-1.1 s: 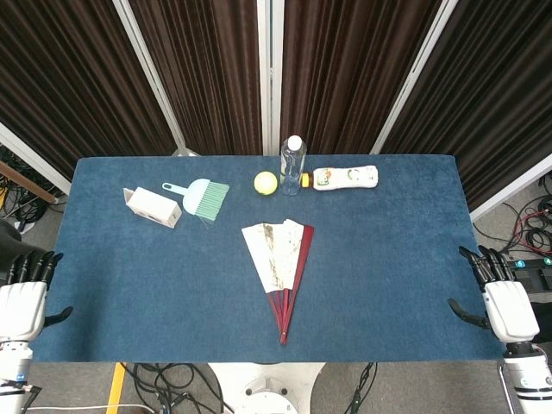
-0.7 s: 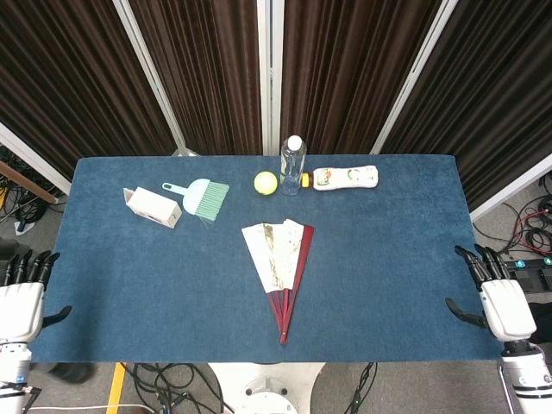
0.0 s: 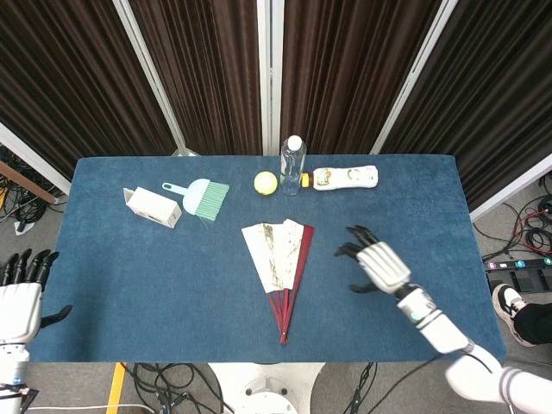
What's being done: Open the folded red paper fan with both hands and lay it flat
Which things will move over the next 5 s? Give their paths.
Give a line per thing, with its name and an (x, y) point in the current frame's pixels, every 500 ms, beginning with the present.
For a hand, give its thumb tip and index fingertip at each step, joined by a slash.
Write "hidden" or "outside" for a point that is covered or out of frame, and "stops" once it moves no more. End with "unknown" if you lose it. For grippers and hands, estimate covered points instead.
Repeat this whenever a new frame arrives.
red paper folding fan: (279, 265) (279, 265) (279, 265) (268, 262) (268, 257) (266, 254) (253, 241) (239, 233) (226, 236) (224, 228) (257, 229)
left robot hand: (72, 306)/(59, 253) (73, 306)/(60, 252) (74, 305)/(60, 252) (73, 302)/(61, 248) (101, 285)/(96, 233) (170, 268)/(170, 221) (212, 258)/(212, 216) (230, 253)/(231, 215) (226, 242)/(227, 216) (213, 237)/(212, 221) (181, 250)/(183, 235)
right robot hand: (349, 286)/(335, 254) (310, 278)/(298, 254) (301, 276)/(288, 258) (285, 271)/(275, 263) (276, 261)/(266, 254) (278, 254)/(265, 244) (264, 238)/(253, 225) (250, 230)/(239, 218) (241, 231)/(229, 217) (248, 226)/(238, 216) (302, 246)/(287, 230)

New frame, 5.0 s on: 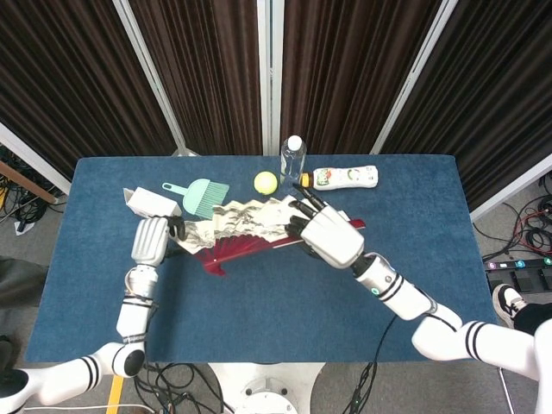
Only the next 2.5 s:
red paper folding fan: (257, 229) (271, 236) (277, 246) (279, 255) stops
left robot hand: (181, 250)/(183, 235) (179, 259)/(182, 240) (185, 265)/(191, 242) (191, 272)/(204, 238) (186, 280)/(202, 231) (164, 274)/(169, 220)
right robot hand: (302, 246)/(287, 230) (326, 270)/(315, 259) (335, 283)/(325, 271) (342, 294)/(324, 268) (358, 299)/(334, 252) (386, 287)/(375, 235)

